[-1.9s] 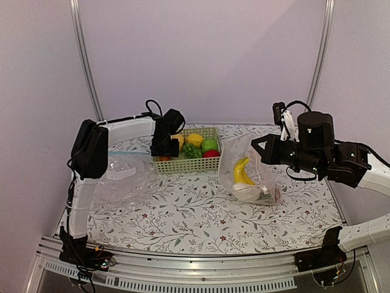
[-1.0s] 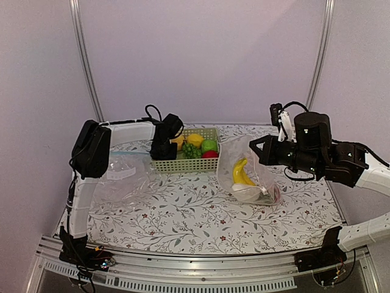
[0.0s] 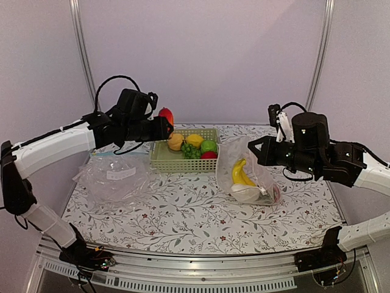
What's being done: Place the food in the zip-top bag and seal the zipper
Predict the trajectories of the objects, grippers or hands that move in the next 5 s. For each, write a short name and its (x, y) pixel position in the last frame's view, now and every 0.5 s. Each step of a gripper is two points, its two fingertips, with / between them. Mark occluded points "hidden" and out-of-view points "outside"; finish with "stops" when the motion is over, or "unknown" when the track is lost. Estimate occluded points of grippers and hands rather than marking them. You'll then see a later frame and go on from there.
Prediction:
clear zip-top bag with white slider: (246, 173) (245, 173) (244, 173) (242, 174) (239, 176) (239, 177) (241, 176) stops
red-orange mango: (166, 121) (189, 133) (215, 159) (224, 167) (231, 171) (238, 174) (248, 179) (248, 179) (248, 179) (249, 179) (252, 179)
robot's left gripper: (161, 131)/(172, 129) (183, 141)/(192, 143) (208, 165)/(217, 171) (215, 172)/(225, 179) (222, 176)/(232, 182) (229, 177)/(241, 182) (228, 176)/(244, 182) (217, 155)/(232, 162) (174, 124)/(193, 126) (170, 137)/(189, 134) (176, 145)/(191, 141)
robot's right gripper: (249, 145)/(249, 145) (247, 144)/(247, 144) (245, 144)/(245, 144) (238, 147)/(238, 147) (234, 149)/(234, 149) (233, 150)/(233, 150) (234, 149)/(234, 149) (236, 147)/(236, 147) (240, 145)/(240, 145) stops

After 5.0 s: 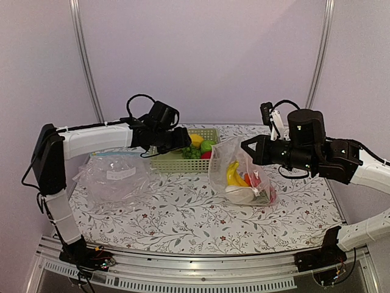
green grape bunch: (191, 151) (191, 151) (191, 151) (191, 152) (191, 151) (185, 135) (178, 117) (192, 127) (207, 138) (225, 161) (230, 170)
orange fruit with leaf: hidden hidden hidden hidden hidden (174, 151) (184, 154) (182, 154) (183, 154) hidden hidden
yellow lemon: (194, 140) (194, 140) (194, 140) (194, 140) (194, 139) (185, 143) (184, 143) (185, 143) (186, 143) hidden (186, 143)
robot's left gripper: (175, 145)/(190, 141) (180, 149)/(194, 145) (180, 151)/(193, 147) (185, 152)/(194, 150) (186, 147)/(191, 146) (179, 122)/(184, 120) (172, 107)/(176, 106) (189, 113)/(192, 113) (205, 122)/(208, 124) (227, 151)/(231, 154) (230, 161)/(235, 162)

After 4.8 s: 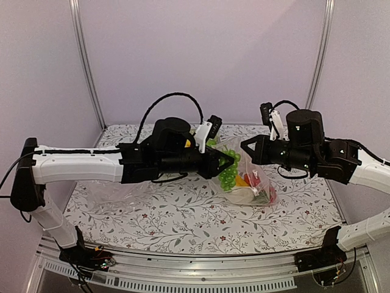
green grape bunch: (228, 169) (234, 172) (239, 179) (243, 181) (246, 181) stops
robot's left gripper: (228, 159)/(233, 161) (236, 169)/(241, 169) (241, 168)/(248, 168) (233, 171)/(248, 172) (222, 152)/(237, 154) (191, 147)/(209, 147) (173, 151)/(194, 150) (175, 150)/(196, 149) (172, 149)/(193, 149) (173, 155)/(193, 155) (172, 153)/(192, 153)

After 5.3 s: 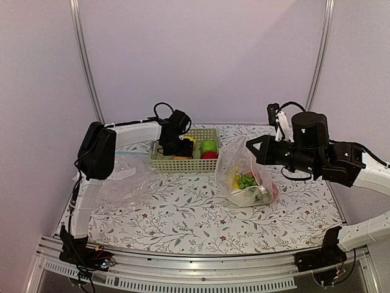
clear zip-top bag with white slider: (244, 174) (244, 175) (244, 175) (243, 175) (239, 175) stops
green grape bunch: (247, 181) (246, 182) (246, 182) (246, 182) (241, 183) (238, 184) (238, 184) (239, 185) (240, 187) (244, 189) hidden
orange fruit with leaf: (181, 154) (179, 153) (171, 127) (170, 130) (185, 140) (207, 156) (221, 165) (223, 169) (232, 171) (235, 173) (241, 182)
robot's left gripper: (174, 153)/(190, 154) (172, 153)/(187, 154) (164, 126)/(180, 123) (159, 131)/(175, 128) (186, 137)/(198, 140) (207, 152)/(219, 157) (223, 161)/(237, 166) (216, 165)/(231, 170) (227, 164)/(243, 168) (226, 168)/(244, 173) (220, 169)/(242, 174)
robot's right gripper: (247, 144)/(247, 144) (247, 144)/(247, 144) (247, 144)/(247, 144) (246, 145)/(246, 145) (238, 144)/(238, 144) stops

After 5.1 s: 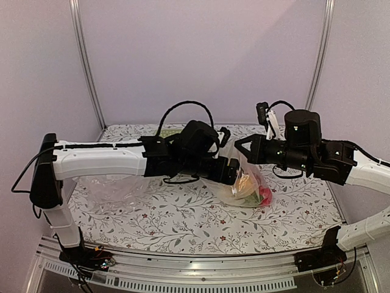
clear zip-top bag with white slider: (237, 175) (236, 175) (237, 174) (237, 174) (236, 174) (224, 172) (203, 175) (196, 176) stops
red-orange mango: hidden hidden hidden hidden hidden (231, 181) (214, 184) hidden hidden hidden hidden
orange fruit with leaf: (243, 184) (243, 184) (244, 184) (244, 185) (244, 184) (233, 184) (210, 184) (202, 179) stops
robot's left gripper: (220, 169)/(242, 174) (213, 160)/(235, 166) (188, 157)/(212, 161) (196, 174)/(210, 174) (207, 176)/(208, 176) (221, 153)/(221, 153) (195, 148)/(195, 148) (185, 147)/(185, 147) stops
robot's right gripper: (236, 144)/(236, 144) (237, 143)/(237, 143) (242, 144)/(242, 144) (241, 144)/(241, 144) (239, 144)/(239, 144) (235, 133)/(235, 133) (222, 139)/(233, 137) (236, 154)/(245, 149) (223, 175)/(229, 168) (217, 176)/(221, 172) (219, 168)/(220, 168)

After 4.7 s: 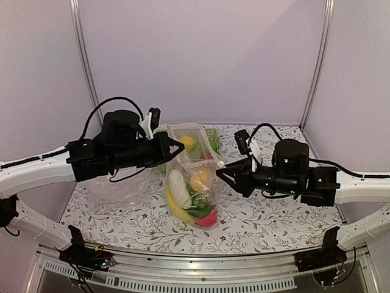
clear zip-top bag with white slider: (195, 176) (195, 175) (199, 178) (197, 187) (197, 188) (197, 189) (197, 189) (196, 189) (196, 191) stops
green grape bunch: (196, 198) (197, 197) (208, 204) (203, 212) stops
orange fruit with leaf: (201, 179) (201, 179) (206, 185) (202, 192) (202, 193) (202, 194) (202, 194) (202, 194) (200, 193) stops
robot's left gripper: (183, 146)/(183, 146) (179, 147)/(183, 145) (148, 109)/(166, 115) (197, 146)/(197, 169) (209, 155)/(206, 170) (212, 160)/(210, 171) (211, 162)/(210, 171) (211, 164)/(210, 168) (211, 163)/(210, 165) (211, 161)/(211, 162) (208, 159)/(208, 160)
robot's right gripper: (217, 172)/(221, 169) (221, 167)/(221, 167) (217, 161)/(217, 161) (205, 176)/(205, 176) (205, 178)/(205, 178) (205, 178)/(205, 178) (206, 179)/(206, 179) (206, 177)/(206, 177) (209, 173)/(209, 173) (212, 168)/(212, 168) (214, 166)/(214, 166)

